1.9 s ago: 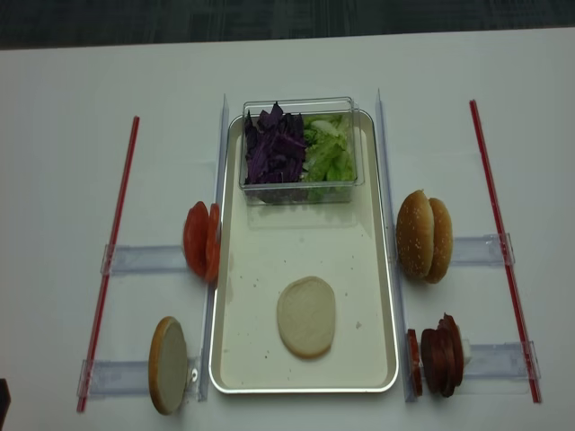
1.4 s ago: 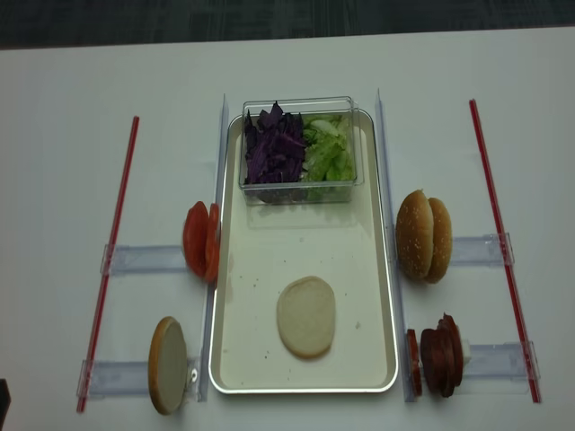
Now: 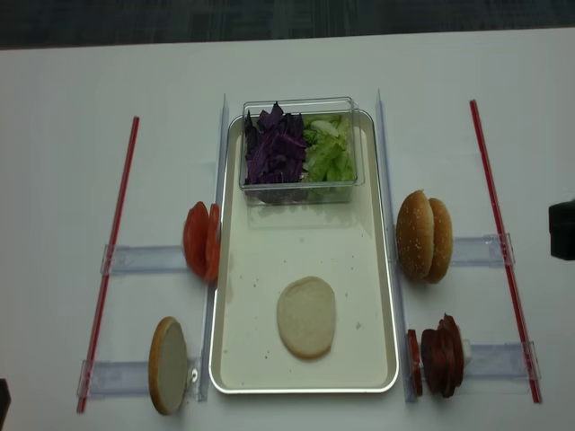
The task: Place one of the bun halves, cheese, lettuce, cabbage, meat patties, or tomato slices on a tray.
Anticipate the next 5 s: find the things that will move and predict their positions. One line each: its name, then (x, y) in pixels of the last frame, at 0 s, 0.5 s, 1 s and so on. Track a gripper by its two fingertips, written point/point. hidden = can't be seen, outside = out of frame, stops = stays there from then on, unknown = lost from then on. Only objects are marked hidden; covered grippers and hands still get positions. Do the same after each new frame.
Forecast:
right gripper: outside (544, 189)/(573, 185) (524, 159)/(560, 155) (490, 113)/(535, 108) (470, 103)/(513, 99) (452, 95)/(492, 90) (430, 98)/(467, 91) (401, 105)/(437, 95) (373, 112)/(406, 99) (341, 129)/(372, 110) (327, 145)/(356, 122)

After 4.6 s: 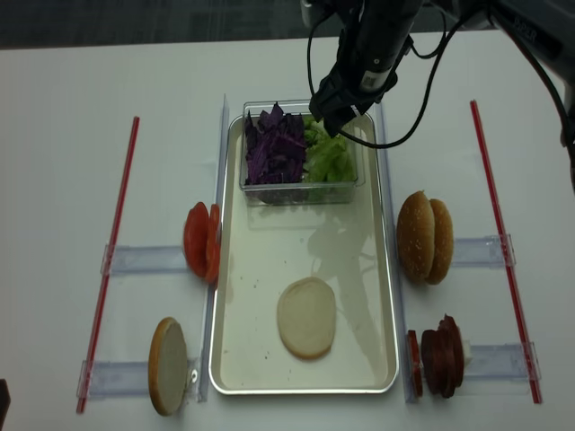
green lettuce leaf: (328, 158) (328, 158) (328, 159) (328, 159) (329, 160) (329, 160) (328, 159) (327, 154) (326, 143) (327, 133) (330, 146)
right gripper: (332, 136)/(361, 115) (326, 148)/(354, 124) (324, 155)/(349, 133) (324, 160)/(345, 142) (324, 165)/(341, 151) (325, 165)/(338, 155) (326, 161)/(334, 155) (325, 151)/(331, 147) (326, 137)/(332, 132) (330, 124)/(335, 120) (333, 138)/(339, 134)

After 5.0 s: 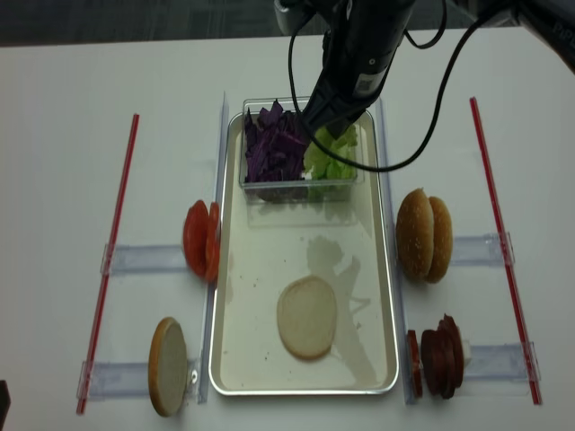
green lettuce leaf: (330, 146) (326, 203) (314, 266) (310, 276) (308, 283) (309, 287) (310, 292) (308, 292) (304, 290) (307, 302) (307, 306)
right gripper: (333, 138)/(339, 134) (328, 200)/(334, 195) (315, 263)/(322, 258) (312, 275)/(318, 270) (310, 283)/(317, 278) (311, 289)/(317, 284) (311, 295)/(318, 289) (310, 295)/(316, 290) (309, 291)/(315, 286) (315, 306)/(321, 301) (317, 314)/(324, 309)

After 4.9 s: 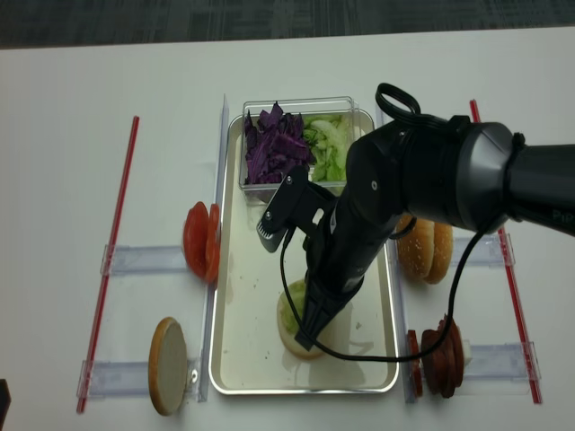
right gripper: (317, 312)/(323, 307) (318, 319)/(325, 314) (313, 313)/(328, 319) (309, 306)/(332, 323) (304, 298)/(333, 325) (299, 285)/(329, 313) (296, 271)/(325, 297) (306, 230)/(333, 259) (322, 178)/(347, 210) (382, 112)/(402, 142) (418, 123)/(446, 140)

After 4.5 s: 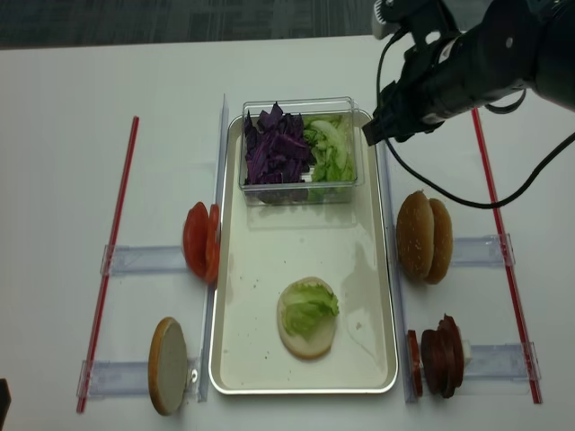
right gripper: (385, 110)/(404, 139) (419, 123)/(447, 140) (453, 137)/(490, 141) (472, 147)/(515, 145) (491, 163)/(541, 162) outside outside outside outside outside outside

